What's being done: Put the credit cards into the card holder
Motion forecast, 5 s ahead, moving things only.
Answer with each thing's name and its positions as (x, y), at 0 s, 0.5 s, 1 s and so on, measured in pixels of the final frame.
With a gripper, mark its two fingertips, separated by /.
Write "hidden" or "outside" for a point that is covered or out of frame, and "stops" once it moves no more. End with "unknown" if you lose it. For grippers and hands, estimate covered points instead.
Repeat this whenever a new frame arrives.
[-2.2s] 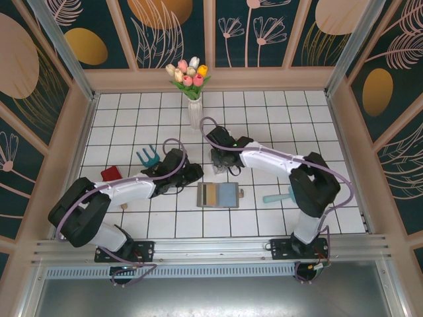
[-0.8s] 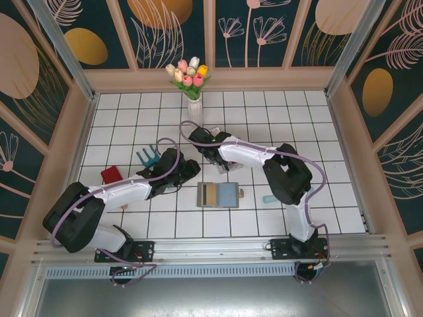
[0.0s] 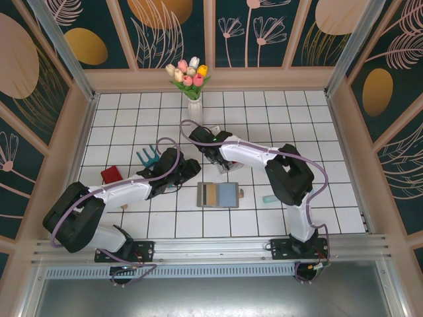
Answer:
black credit card: hidden hidden (224, 157) (224, 157) (224, 155) (225, 149) (221, 145) (218, 141) stops
black credit card: hidden hidden hidden hidden hidden (225, 148) (221, 145) (218, 141) stops
robot's left gripper: (191, 171)/(198, 167) (191, 171)/(198, 167) (191, 172)/(198, 167) (192, 173)/(199, 168) (192, 173)/(199, 168) (192, 173)/(199, 169) (200, 155)/(208, 146) (214, 140)/(215, 136) stops
robot's right gripper: (224, 151)/(227, 150) (225, 150)/(228, 149) (226, 149)/(229, 148) (226, 149)/(229, 148) (227, 146)/(228, 146) (227, 147)/(228, 146) (230, 137)/(230, 137) (224, 138)/(225, 138) (220, 137)/(224, 139) (221, 138)/(222, 138) (225, 136)/(226, 136)

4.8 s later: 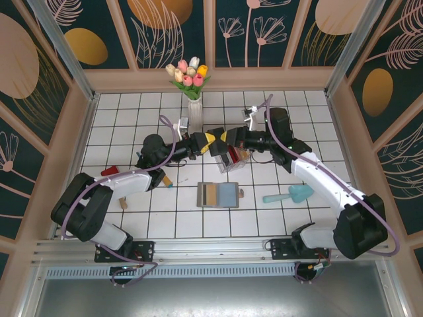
black credit card: (217, 142) (215, 143) (203, 150) (197, 161) (197, 165) (198, 166) (202, 168) (207, 161) stops
black credit card: (217, 141) (223, 138) (228, 143) (225, 155) stops
robot's left gripper: (214, 139)/(214, 138) (214, 140)/(214, 139) (200, 147)/(200, 147) (194, 159)/(195, 159) (195, 162)/(196, 161) (196, 163)/(196, 162) (199, 166)/(200, 165) (207, 157)/(207, 156) (207, 156)/(208, 154) (207, 157)/(208, 155) (206, 158)/(206, 158)
robot's right gripper: (222, 137)/(224, 138) (227, 135)/(228, 135) (231, 140)/(232, 140) (227, 145)/(227, 145) (225, 147)/(226, 147) (227, 151)/(228, 151) (224, 149)/(232, 148) (216, 151)/(222, 152) (214, 153)/(215, 153) (219, 151)/(220, 151) (226, 154)/(231, 156)

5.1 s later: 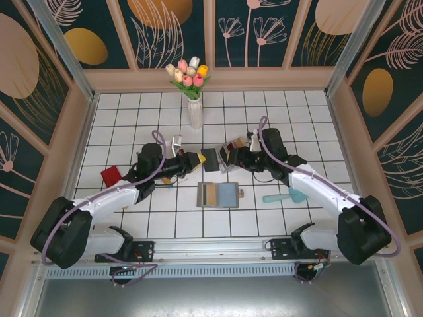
black credit card: (210, 160) (210, 175) (213, 190) (213, 192) (216, 194) (219, 195) (217, 193) (214, 192) (213, 191) (217, 191) (222, 191)
robot's left gripper: (204, 159)/(204, 159) (203, 173)/(204, 173) (208, 187)/(209, 187) (208, 191)/(209, 191) (211, 192)/(212, 192) (215, 194)/(215, 194) (211, 190)/(211, 189) (209, 189)/(209, 189) (207, 190)/(207, 189) (213, 190)/(213, 190) (218, 190)/(218, 190)
robot's right gripper: (228, 157)/(234, 160) (230, 174)/(239, 176) (235, 188)/(247, 190) (237, 191)/(247, 193) (239, 191)/(245, 192) (239, 191)/(243, 191) (237, 189)/(238, 190) stops

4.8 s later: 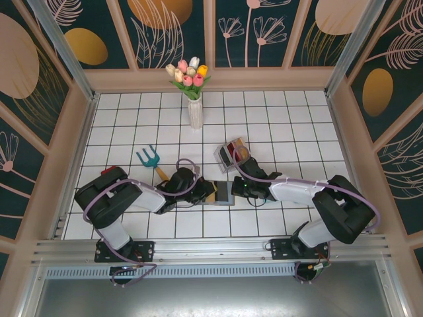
red credit card: (232, 153) (232, 153) (232, 153) (232, 153) (232, 153) (232, 153) (232, 153) (232, 153) (232, 152) (230, 148) (226, 145)
robot's left gripper: (216, 190)/(216, 189) (217, 190)/(221, 187) (201, 187)/(210, 184) (197, 169)/(208, 163) (213, 163)/(222, 156) (214, 163)/(221, 158) (215, 162)/(221, 158) (215, 162)/(221, 157) (215, 162)/(222, 157) (213, 164)/(220, 159) (209, 148)/(218, 142)
robot's right gripper: (234, 189)/(235, 189) (235, 189)/(236, 189) (236, 185)/(243, 187) (237, 147)/(245, 147) (234, 148)/(240, 147) (232, 151)/(240, 149) (235, 149)/(241, 147) (236, 149)/(239, 148) (237, 147)/(240, 146) (236, 142)/(236, 142) (233, 142)/(234, 142)

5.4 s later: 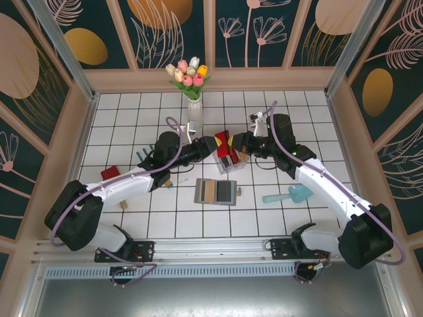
black credit card: (224, 191) (224, 191) (224, 191) (224, 191) (224, 191) (224, 191) (223, 190) (219, 188) (215, 189) (210, 191) (208, 191)
red credit card: (223, 143) (225, 143) (227, 144) (226, 164) (235, 188) (235, 188) (233, 188) (229, 183) (228, 184) (227, 184) (224, 186)
robot's left gripper: (216, 145)/(220, 142) (219, 143)/(219, 143) (221, 144)/(221, 144) (203, 158)/(213, 153) (186, 183)/(199, 179) (190, 188)/(200, 185) (193, 188)/(201, 186) (196, 187)/(203, 186) (196, 188)/(203, 186) (189, 186)/(200, 183) (195, 188)/(203, 186)
robot's right gripper: (230, 141)/(230, 141) (232, 142)/(233, 142) (232, 144)/(233, 145) (230, 163)/(230, 163) (238, 187)/(238, 187) (238, 186)/(238, 186) (236, 186)/(236, 186) (232, 182)/(233, 182) (234, 180)/(234, 180) (232, 178)/(233, 178) (224, 187)/(224, 188)

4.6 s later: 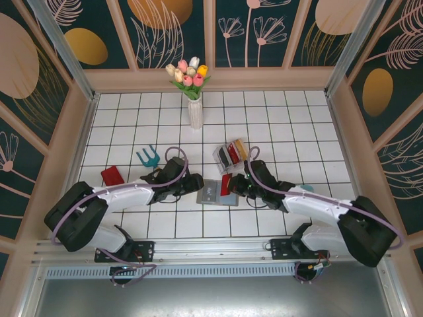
red credit card: (227, 184) (223, 186) (219, 188) stops
robot's right gripper: (229, 183)/(230, 183) (223, 188)/(223, 188) (223, 187)/(223, 187) (222, 189)/(222, 189) (220, 189)/(220, 189) (220, 190)/(220, 190) (224, 186)/(224, 186) stops

